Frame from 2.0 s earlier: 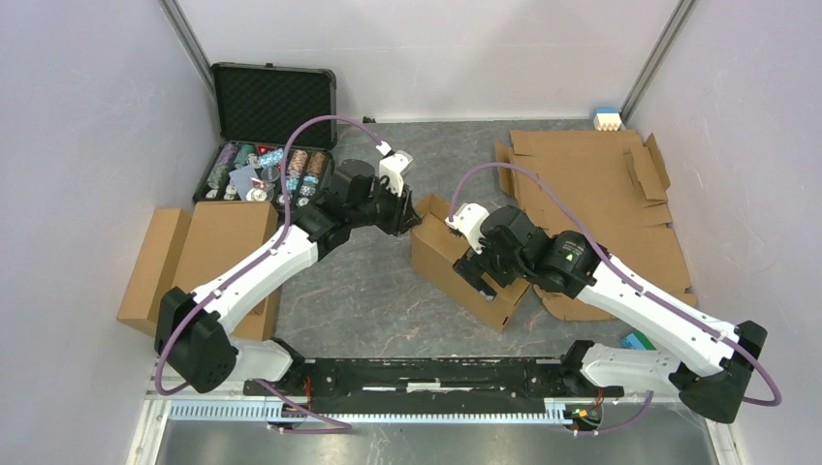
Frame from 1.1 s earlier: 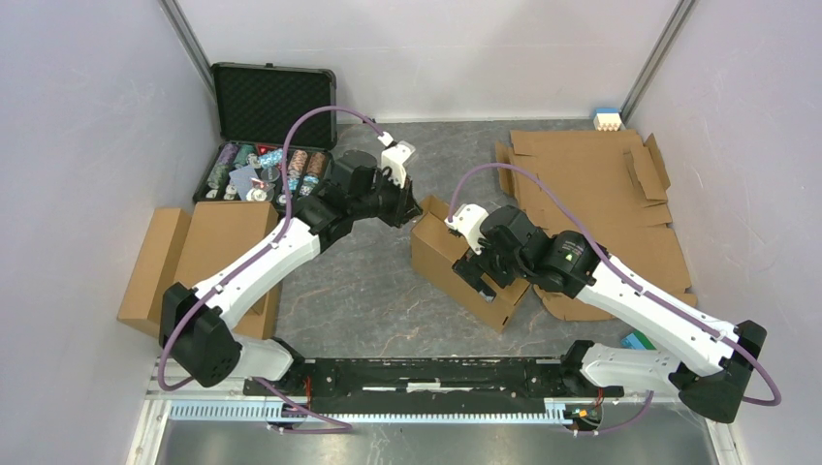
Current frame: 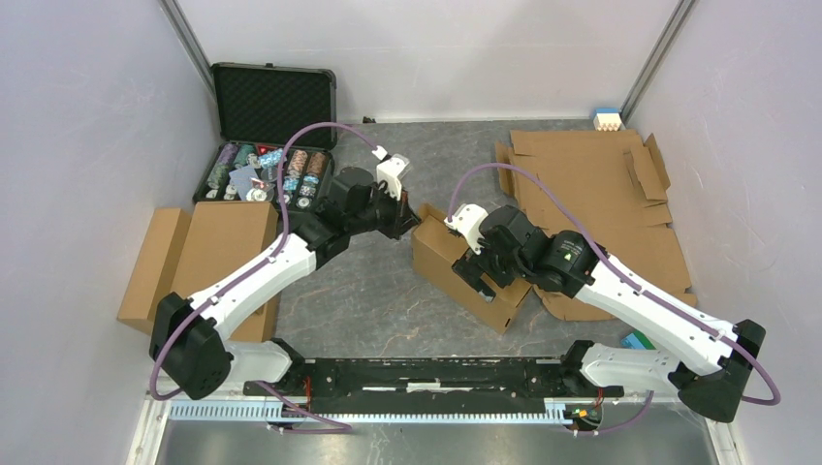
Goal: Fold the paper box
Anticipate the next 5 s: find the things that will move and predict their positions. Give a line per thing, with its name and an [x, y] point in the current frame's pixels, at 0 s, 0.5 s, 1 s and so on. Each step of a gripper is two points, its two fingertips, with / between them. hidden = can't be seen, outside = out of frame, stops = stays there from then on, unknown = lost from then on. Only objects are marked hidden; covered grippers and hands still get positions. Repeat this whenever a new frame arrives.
brown cardboard box: [469, 267] [469, 270] [453, 266] [436, 260] [431, 255] [435, 253] [436, 254] [434, 251] [437, 249] stops
robot's left gripper: [420, 220]/[420, 220] [417, 226]/[417, 226] [399, 229]/[399, 229] [371, 230]/[371, 230] [371, 229]/[371, 229] [374, 231]/[374, 231] stops
robot's right gripper: [475, 283]/[500, 251] [477, 280]/[503, 248] [486, 289]/[512, 258] [455, 266]/[482, 237] [483, 257]/[519, 233] [500, 255]/[524, 242] [511, 242]/[511, 242] [506, 238]/[506, 238] stops

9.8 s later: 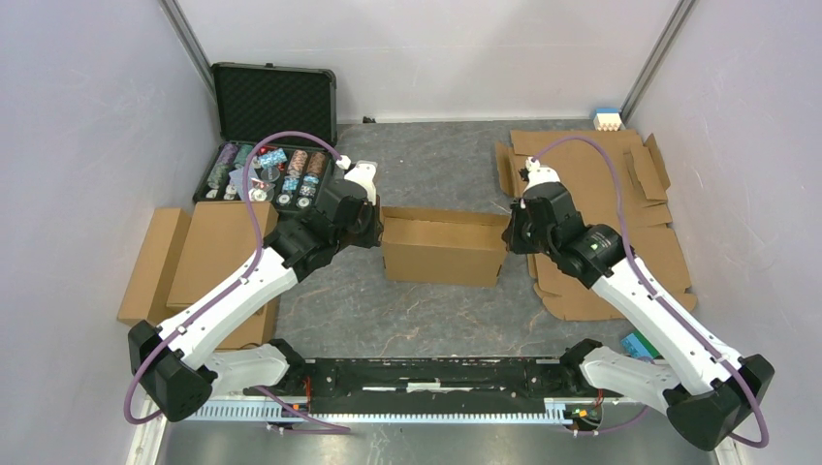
robot's left gripper: [382, 228]/[382, 228] [382, 228]/[382, 228] [382, 228]/[382, 228] [382, 228]/[382, 228] [379, 228]/[379, 228] [377, 228]/[377, 228] [377, 227]/[377, 227] [372, 238]/[372, 238] [356, 245]/[378, 249] [357, 219]/[391, 224] [366, 219]/[395, 223]

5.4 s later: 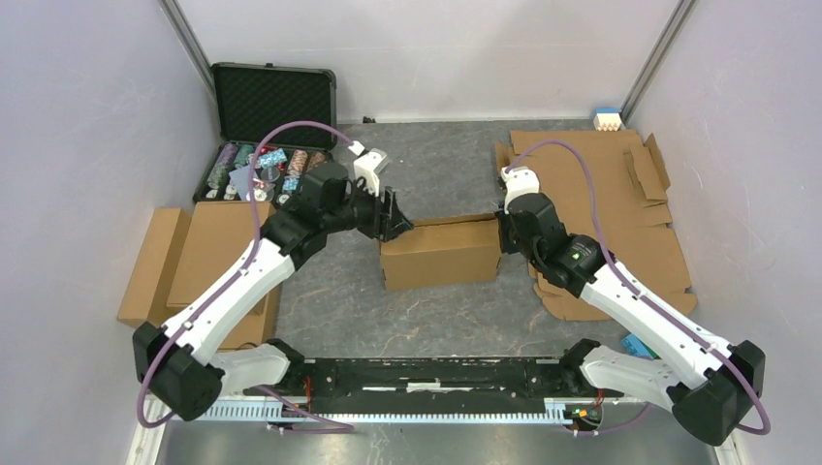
robot's left gripper: [397, 217]/[412, 224] [413, 227]/[413, 227] [421, 236]/[421, 236] [425, 241]/[425, 241] [429, 245]/[429, 245] [431, 250]/[431, 250] [435, 255]/[435, 255] [437, 260]/[438, 262] [436, 260]/[443, 268] [424, 251]/[430, 257] [407, 272]/[407, 272]
robot's right gripper: [501, 228]/[501, 228] [499, 225]/[501, 224] [495, 228]/[513, 222] [498, 225]/[529, 216] [493, 204]/[528, 202] [507, 215]/[530, 216] [507, 203]/[524, 203] [512, 212]/[524, 212] [505, 219]/[514, 218] stops

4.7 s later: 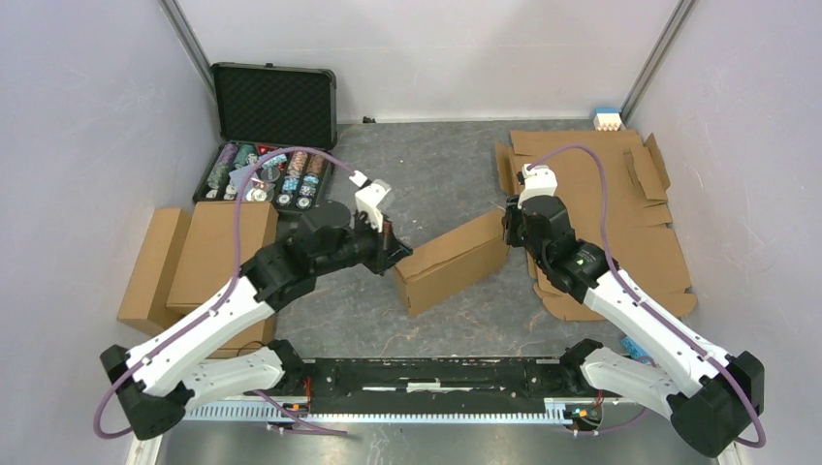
robot's left gripper: [412, 250]/[412, 250] [407, 271]/[407, 271] [409, 271]/[409, 271] [406, 276]/[406, 276] [409, 282]/[409, 282] [384, 254]/[414, 268] [410, 237]/[436, 261] [427, 246]/[449, 272] [434, 241]/[456, 269] [423, 242]/[447, 269] [422, 251]/[440, 271]
robot's right gripper: [505, 218]/[514, 217] [504, 217]/[514, 216] [504, 217]/[513, 216] [504, 220]/[513, 219] [504, 226]/[517, 224] [490, 229]/[520, 220] [495, 228]/[532, 217] [499, 227]/[537, 216] [486, 241]/[521, 229] [479, 237]/[513, 226] [487, 238]/[522, 228]

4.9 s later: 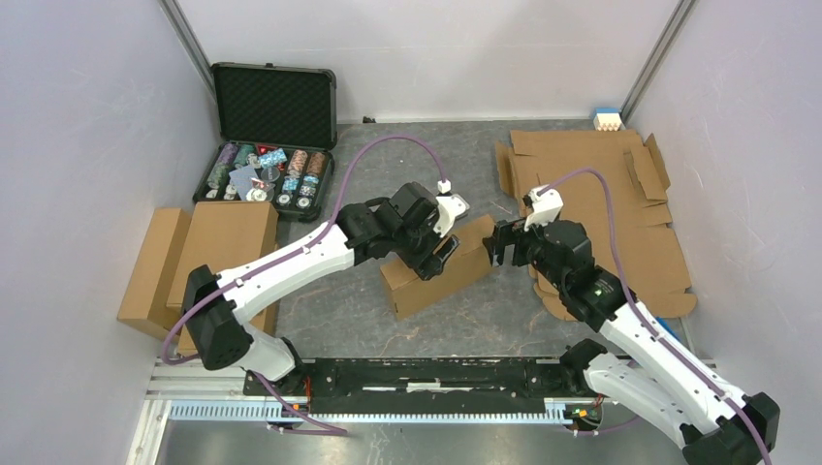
brown cardboard box: [439, 267] [393, 234] [275, 185] [222, 214] [222, 239] stops
robot's left gripper: [422, 250]/[440, 270] [388, 222]/[409, 241] [267, 187]/[293, 198] [229, 209]/[256, 224] [244, 212]/[278, 232] [282, 220]/[300, 226] [266, 239]/[276, 240] [274, 223]/[312, 217] [330, 241]/[362, 237] [333, 234]/[364, 229] [339, 243]/[367, 238]
robot's right gripper: [485, 238]/[520, 228] [497, 236]/[533, 226] [489, 244]/[523, 231] [486, 245]/[519, 231] [486, 245]/[519, 231] [485, 246]/[518, 232] [484, 246]/[517, 233] [481, 246]/[514, 233] [484, 243]/[518, 235] [496, 239]/[530, 235] [501, 240]/[534, 242]

